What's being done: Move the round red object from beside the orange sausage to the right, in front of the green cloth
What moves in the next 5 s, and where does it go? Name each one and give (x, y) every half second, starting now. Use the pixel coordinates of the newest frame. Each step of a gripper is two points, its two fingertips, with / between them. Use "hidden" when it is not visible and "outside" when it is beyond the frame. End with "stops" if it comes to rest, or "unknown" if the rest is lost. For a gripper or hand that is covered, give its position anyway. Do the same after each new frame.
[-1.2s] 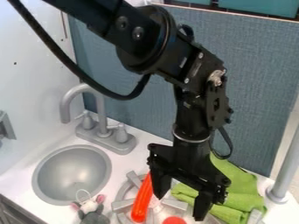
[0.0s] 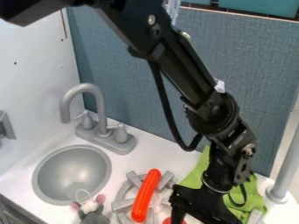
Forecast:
round red object: (174, 221) (174, 221) (174, 221) hidden hidden (198, 214) (223, 214) (239, 217) (245, 221) (243, 222) (242, 222)
black robot gripper: (176, 222)/(214, 222) (169, 222)/(206, 222) (169, 222)/(207, 222) (174, 222)/(202, 222) (177, 222)/(188, 222) (199, 222)/(208, 222) (221, 222)/(232, 222) (236, 222)/(247, 222) (243, 222)/(254, 222) (241, 222)/(260, 222) (236, 222)/(268, 222)

